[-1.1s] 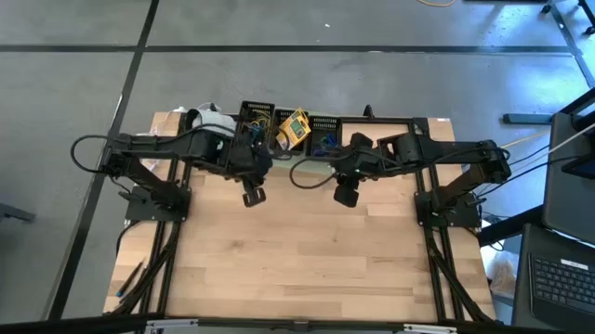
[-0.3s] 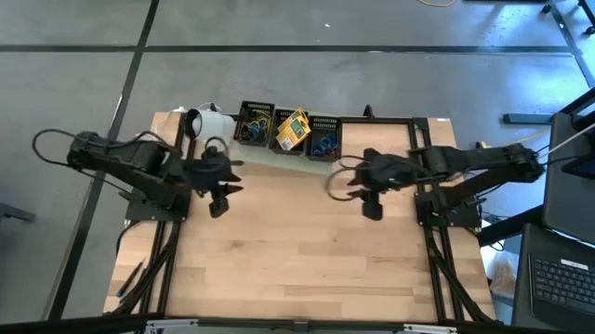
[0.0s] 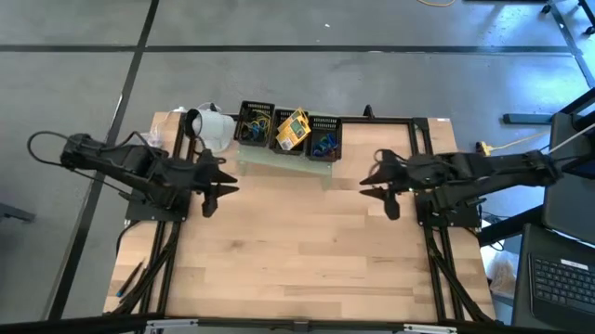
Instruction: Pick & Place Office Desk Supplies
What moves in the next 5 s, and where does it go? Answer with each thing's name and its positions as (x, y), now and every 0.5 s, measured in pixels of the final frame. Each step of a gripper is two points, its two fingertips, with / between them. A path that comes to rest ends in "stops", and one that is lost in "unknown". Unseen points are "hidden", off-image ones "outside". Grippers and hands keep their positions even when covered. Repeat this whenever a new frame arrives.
robot's left gripper: (238, 182)/(239, 188) (241, 187)/(242, 193) (245, 190)/(246, 195) (247, 192)/(248, 198) (246, 188)/(247, 194) (240, 171)/(243, 177) (240, 172)/(243, 177) (232, 163)/(234, 169) (220, 154)/(222, 159) (218, 150)/(220, 154) (218, 149)/(220, 154)
robot's right gripper: (359, 192)/(359, 184) (367, 191)/(368, 184) (374, 188)/(375, 181) (373, 190)/(374, 184) (370, 186)/(372, 180) (374, 174)/(377, 169) (372, 179)/(375, 173) (377, 174)/(379, 169) (379, 166)/(382, 162) stops

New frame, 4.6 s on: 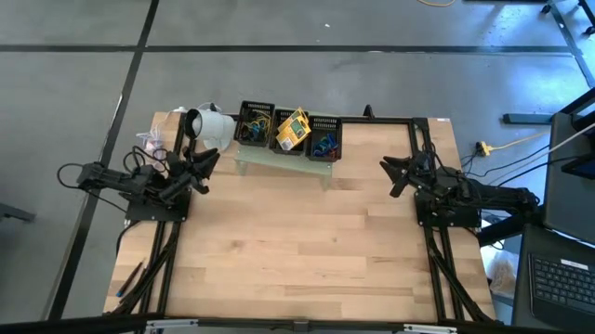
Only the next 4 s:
robot's right gripper: (380, 162)/(384, 158) (380, 162)/(384, 158) (380, 162)/(383, 158) (380, 162)/(384, 158) (379, 164)/(383, 159) (377, 170)/(380, 164) stops

